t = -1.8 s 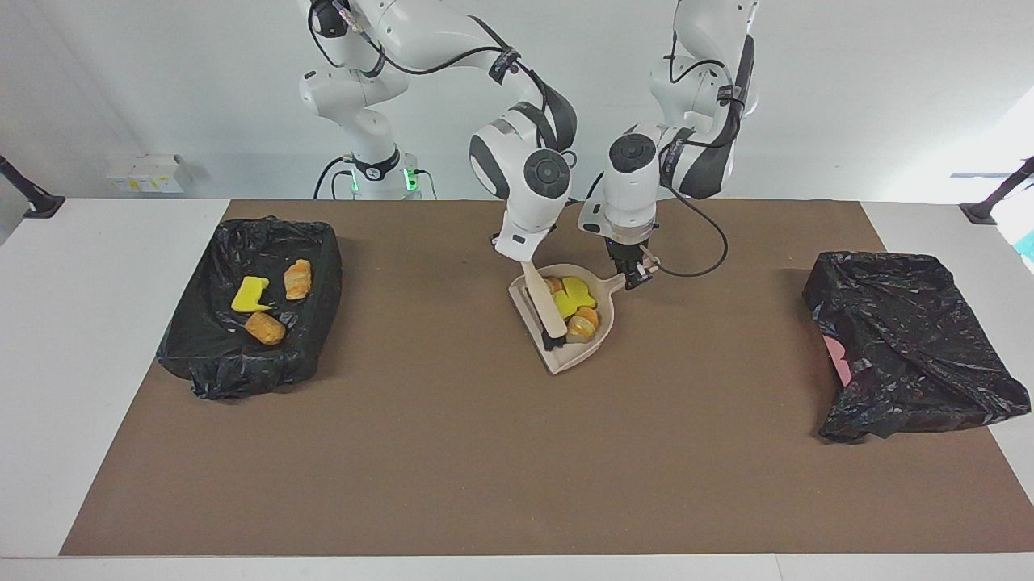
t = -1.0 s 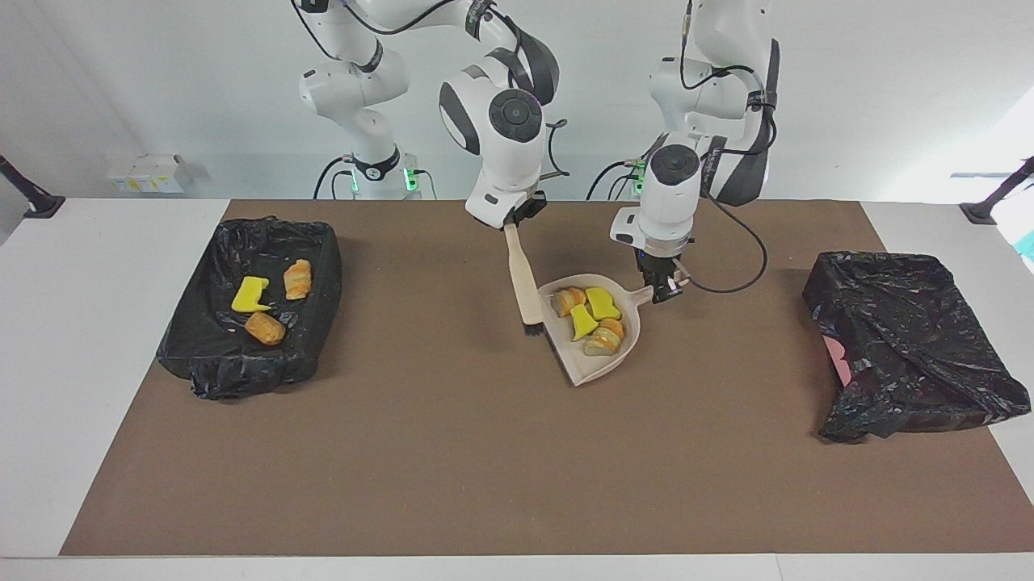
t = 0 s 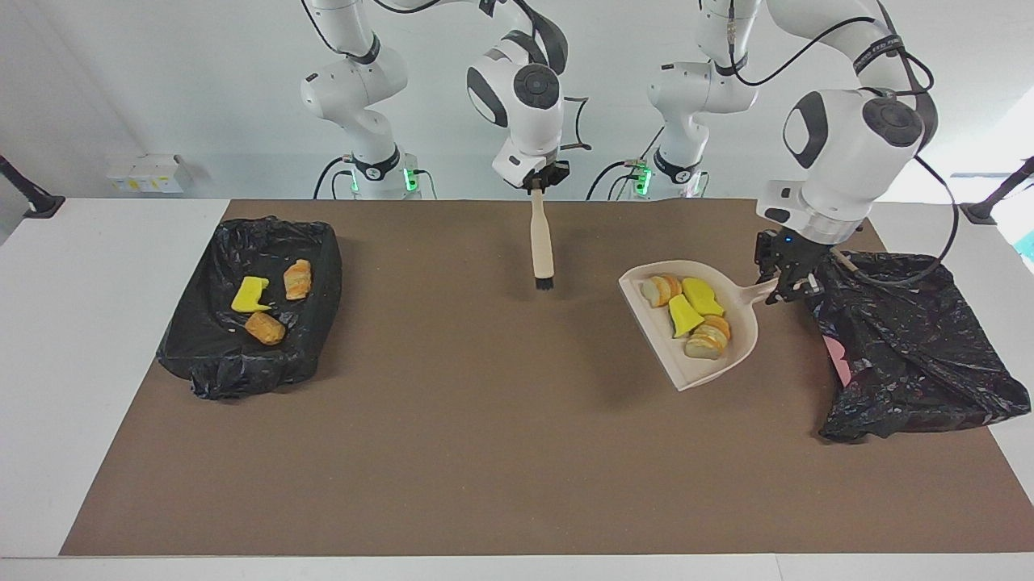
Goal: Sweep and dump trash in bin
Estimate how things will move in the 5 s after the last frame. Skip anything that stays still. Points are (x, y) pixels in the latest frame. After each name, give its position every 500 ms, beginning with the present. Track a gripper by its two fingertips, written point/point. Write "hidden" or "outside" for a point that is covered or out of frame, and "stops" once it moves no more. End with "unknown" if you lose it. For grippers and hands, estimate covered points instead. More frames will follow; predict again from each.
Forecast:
beige dustpan: (693, 320) (794, 310) (902, 299) (953, 302) (981, 298) (991, 278) (990, 264) (982, 261) (945, 264) (881, 270) (808, 279)
small bread piece: (659, 289) (757, 281) (857, 273) (909, 275) (912, 282) (859, 289) (848, 286) (848, 286) (848, 286) hidden (848, 286)
large bread piece: (708, 337) (812, 329) (926, 315) (979, 315) (963, 326) (891, 341) (881, 339) stops
yellow sponge piece: (701, 295) (799, 287) (903, 273) (958, 273) (972, 277) (951, 276) (926, 279) (902, 290) (902, 290) hidden (902, 290)
yellow sponge piece: (683, 316) (786, 307) (892, 295) (940, 300) (928, 312) (879, 322) (877, 318) (877, 318) (877, 318) hidden (877, 318)
robot's left gripper: (762, 289)/(772, 302) (862, 282)/(874, 295) (971, 257)/(986, 269) outside outside outside outside outside (1032, 184)/outside (923, 187)/(943, 194) (821, 200)/(840, 203)
robot's right gripper: (530, 192)/(542, 191) (550, 197)/(560, 197) (547, 201)/(557, 200) (545, 205)/(556, 204) (549, 209)/(559, 208) (544, 225)/(568, 224) (513, 233)/(551, 235) (436, 223)/(484, 227) (361, 211)/(413, 220) (305, 212)/(359, 224) (288, 213)/(343, 223)

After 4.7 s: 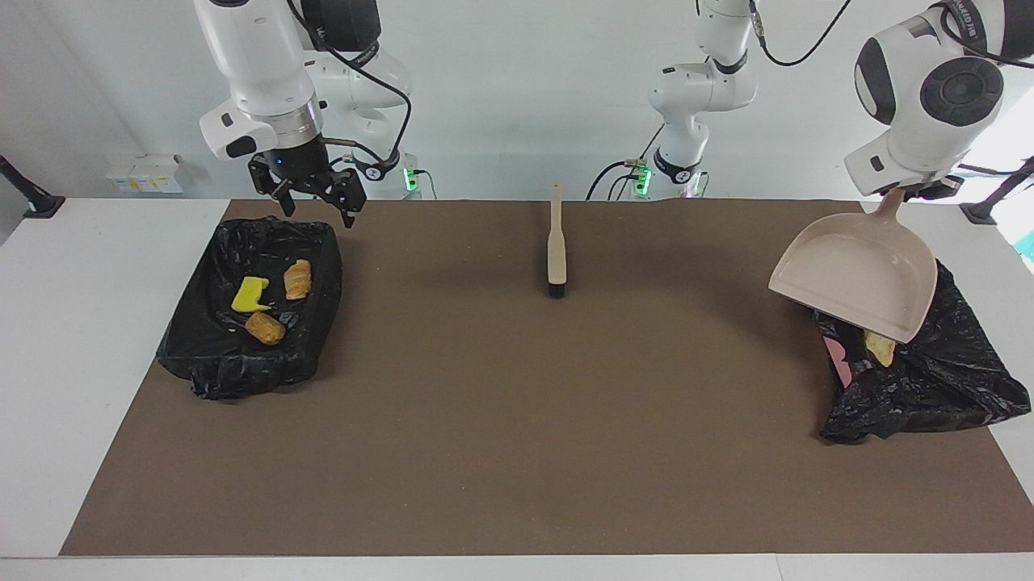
beige dustpan: (858, 273) (781, 282) (707, 303) (638, 340) (591, 362) (564, 376) stops
robot's left gripper: (887, 190)/(907, 195) (786, 204)/(805, 206) (705, 227)/(723, 229) (635, 269)/(652, 271) (574, 302)/(589, 304) (562, 314)/(585, 316) (595, 321)/(642, 320) (662, 314)/(713, 311) (736, 304)/(788, 302) (783, 279)/(837, 281) (792, 256)/(848, 258)

